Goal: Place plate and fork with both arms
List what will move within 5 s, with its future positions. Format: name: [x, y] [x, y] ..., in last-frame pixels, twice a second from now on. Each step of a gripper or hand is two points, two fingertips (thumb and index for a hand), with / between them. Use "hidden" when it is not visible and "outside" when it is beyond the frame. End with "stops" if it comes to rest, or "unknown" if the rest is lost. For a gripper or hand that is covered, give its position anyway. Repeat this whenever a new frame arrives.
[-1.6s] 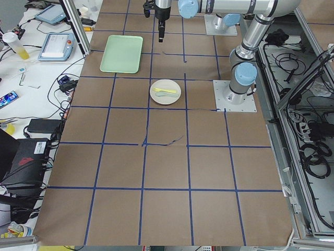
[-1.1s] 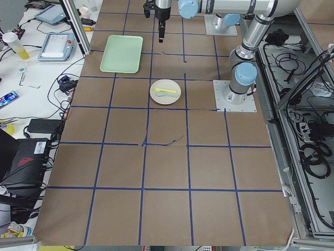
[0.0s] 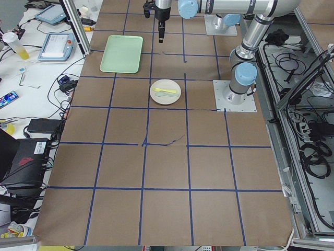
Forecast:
white round plate: [165, 92] [165, 92] [165, 92] [165, 92] [165, 92] [165, 92] [165, 92] [165, 92] [164, 93] [157, 85] [147, 74]
person's left hand: outside outside [303, 208]/[303, 213] [290, 174]/[290, 179] [274, 131]/[274, 137] [267, 99]/[266, 104] [275, 85]/[273, 90] [282, 72]/[280, 76] [288, 62]/[286, 67] outside outside
robot's left gripper: [161, 43]/[160, 33] [160, 43]/[160, 33] [160, 44]/[160, 35] [156, 60]/[157, 50] [158, 91]/[159, 80] [163, 106]/[163, 97] [166, 109]/[166, 101] [167, 105]/[167, 104] [165, 106]/[165, 105] [160, 101]/[160, 101] [149, 86]/[149, 85]

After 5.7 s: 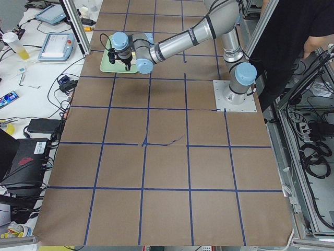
white round plate: [126, 54] [123, 50] stops
robot's left gripper: [130, 66]/[130, 66] [123, 59]/[123, 58] [122, 57]/[122, 57] [123, 58]/[123, 57] [122, 58]/[122, 55] [122, 57]/[122, 46] [134, 51]/[134, 39] [150, 44]/[150, 33] [159, 42]/[158, 31] stops
robot's right gripper: outside outside outside outside outside outside outside outside outside outside [150, 9]/[151, 1]

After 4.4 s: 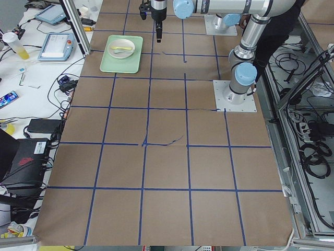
person's left hand: outside outside outside outside outside outside outside outside [281, 25]/[280, 28] [286, 42]/[286, 46] [291, 58]/[291, 63]
robot's right gripper: outside [154, 5]/outside [136, 15]/[136, 8] [127, 30]/[127, 23] [122, 46]/[124, 39] [122, 48]/[123, 43] [122, 48]/[123, 44] stops

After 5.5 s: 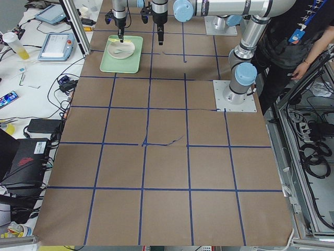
yellow plastic fork: [120, 40] [123, 38] [127, 35] [126, 37] [126, 39] stops
robot's right gripper: [124, 39]/[125, 38] [129, 35]/[130, 33] [129, 37]/[130, 36] [128, 39]/[129, 38] [129, 41]/[129, 39] [129, 40]/[130, 34] [137, 26]/[138, 19] [151, 10]/[152, 3] outside outside outside

